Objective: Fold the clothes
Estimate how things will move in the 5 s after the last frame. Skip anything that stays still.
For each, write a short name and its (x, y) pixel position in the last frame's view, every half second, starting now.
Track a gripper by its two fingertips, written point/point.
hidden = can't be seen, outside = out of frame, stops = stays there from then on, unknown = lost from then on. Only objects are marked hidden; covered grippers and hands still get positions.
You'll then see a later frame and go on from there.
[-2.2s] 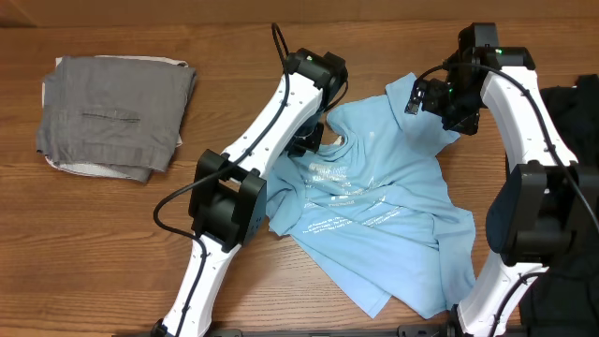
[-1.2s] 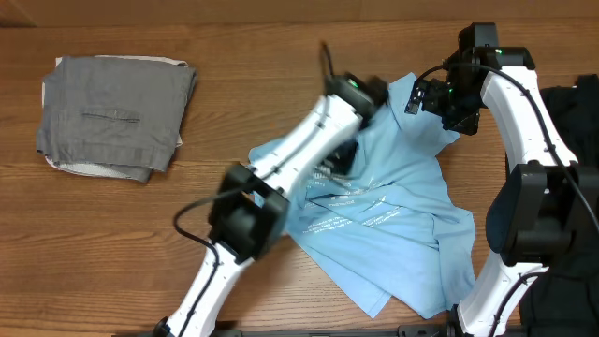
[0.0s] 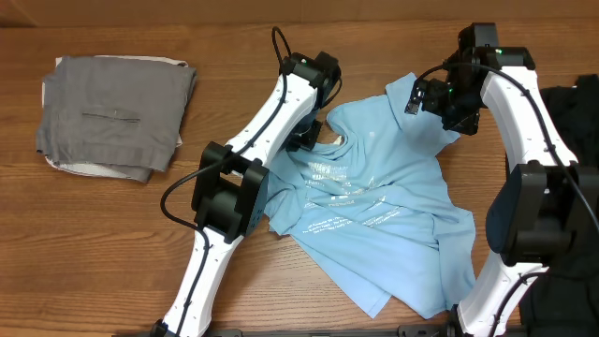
light blue t-shirt: (376, 196) (379, 197) (381, 200) (382, 200) (382, 200) (381, 200) (380, 199) (369, 192) (363, 190) stops
robot's left gripper: (284, 149)/(284, 149) (308, 175)/(308, 175) (335, 208)/(342, 212) (345, 221)/(352, 225) (317, 141)/(339, 144) (319, 158)/(336, 161) (313, 159)/(315, 159) (242, 140)/(266, 141) (227, 109)/(260, 106) (271, 130)/(271, 130) (307, 129)/(307, 129)

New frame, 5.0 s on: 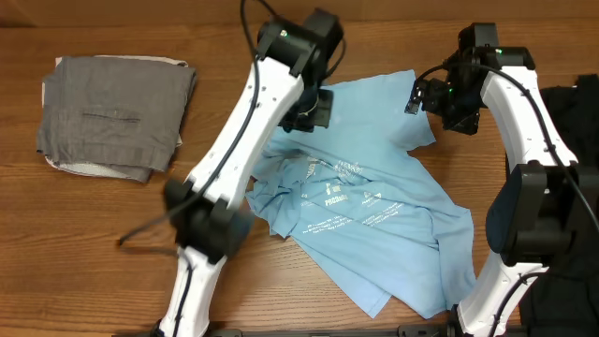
light blue t-shirt: (363, 190) (363, 190) (363, 190) (361, 185) (354, 175) (348, 172) stops
robot's left gripper: (307, 129)/(307, 129) (281, 203)/(281, 203) (282, 198)/(282, 198) (285, 177)/(285, 177) (268, 146)/(273, 144) (240, 159)/(260, 154) (244, 186)/(253, 183) (239, 192)/(260, 185) (247, 186)/(263, 180) (256, 186)/(263, 183) (256, 179)/(262, 177)

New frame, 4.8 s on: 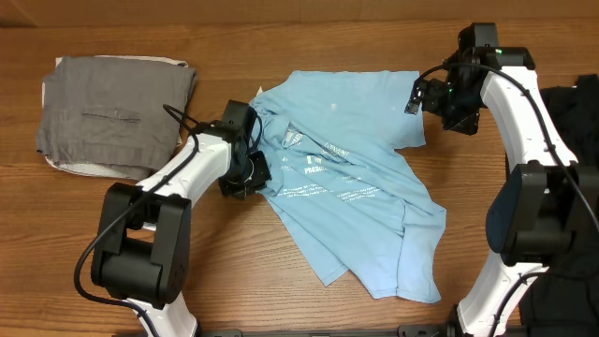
robot's left gripper: (255, 190)/(261, 187) (255, 178)/(261, 175) (247, 190)/(257, 186) (243, 192)/(258, 187) (248, 192)/(265, 186) (253, 192)/(267, 188) (260, 191)/(263, 190) (259, 190)/(263, 189) (260, 185)/(260, 185) (259, 155)/(259, 155) (257, 128)/(258, 127)
robot's right gripper: (407, 111)/(446, 125) (406, 111)/(446, 125) (406, 111)/(446, 125) (406, 111)/(446, 125) (406, 111)/(446, 125) (406, 111)/(446, 125) (406, 111)/(446, 125) (406, 111)/(446, 125) (406, 111)/(446, 125) (406, 111)/(446, 125) (403, 149)/(437, 164)

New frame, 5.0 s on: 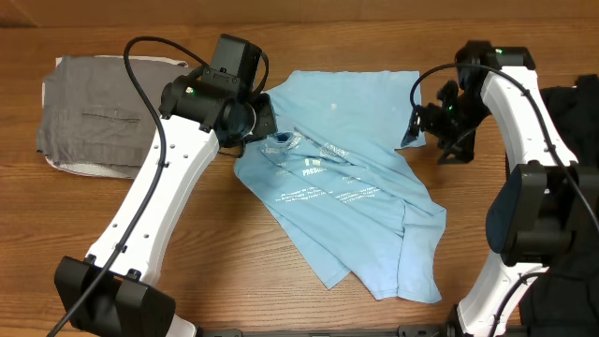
light blue t-shirt: (347, 173) (346, 173) (348, 171) (354, 168) (360, 165) stops
robot's left gripper: (257, 128)/(258, 127) (227, 133)/(229, 133) (221, 154)/(223, 154) (228, 181)/(231, 181) (235, 200)/(254, 196) (232, 189)/(252, 186) (237, 188)/(253, 186) (246, 188)/(246, 188) (240, 190)/(251, 188) (245, 190)/(245, 190) (248, 184)/(248, 184)
robot's right gripper: (403, 149)/(437, 164) (392, 200)/(393, 200) (413, 228)/(413, 228) (443, 174)/(444, 175) (440, 172)/(445, 175) (439, 170)/(445, 175) (437, 169)/(445, 175) (435, 168)/(445, 175) (433, 166)/(445, 175) (443, 170)/(454, 177) (418, 177)/(433, 184)

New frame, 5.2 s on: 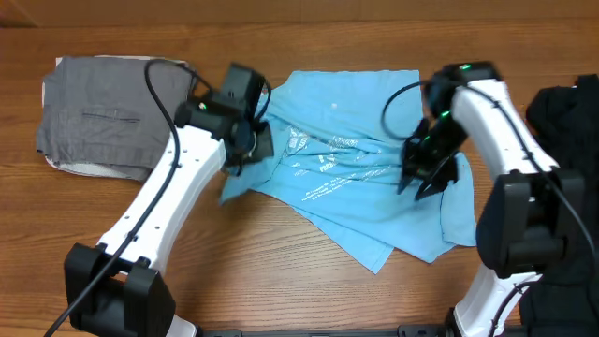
robot's left gripper: (255, 148)/(255, 148) (253, 140)/(255, 139) (252, 140)/(254, 140) (245, 144)/(250, 143) (237, 149)/(249, 147) (226, 153)/(240, 151) (216, 155)/(233, 151) (214, 185)/(236, 179) (213, 193)/(232, 187) (214, 200)/(234, 192) (233, 196)/(250, 190)
robot's right gripper: (396, 198)/(412, 203) (379, 246)/(393, 251) (374, 256)/(387, 262) (376, 238)/(393, 245) (373, 257)/(390, 265) (368, 258)/(385, 267) (362, 262)/(367, 264) stops

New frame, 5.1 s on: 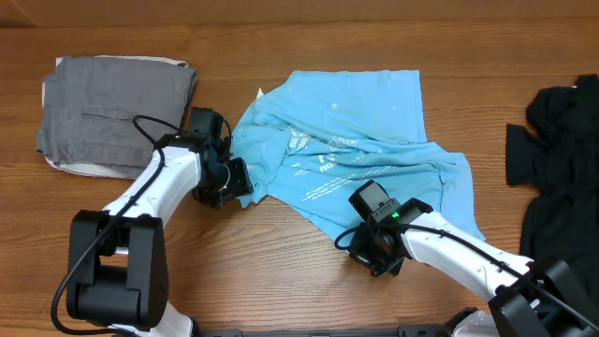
robot's left gripper: (234, 196)/(251, 190) (240, 196)/(262, 190) (234, 195)/(255, 191) (232, 206)/(249, 204) (230, 205)/(250, 201) (231, 208)/(249, 203) (236, 203)/(249, 200) (239, 202)/(246, 200) (242, 202)/(243, 201) (243, 202)/(243, 202) (251, 203)/(251, 202)
robot's right gripper: (361, 262)/(364, 264) (360, 262)/(365, 264) (360, 261)/(365, 264) (360, 261)/(365, 264) (360, 261)/(365, 264) (360, 261)/(365, 264) (359, 261)/(365, 264) (359, 261)/(365, 264) (355, 259)/(365, 264) (361, 262)/(361, 262) (373, 263)/(373, 263)

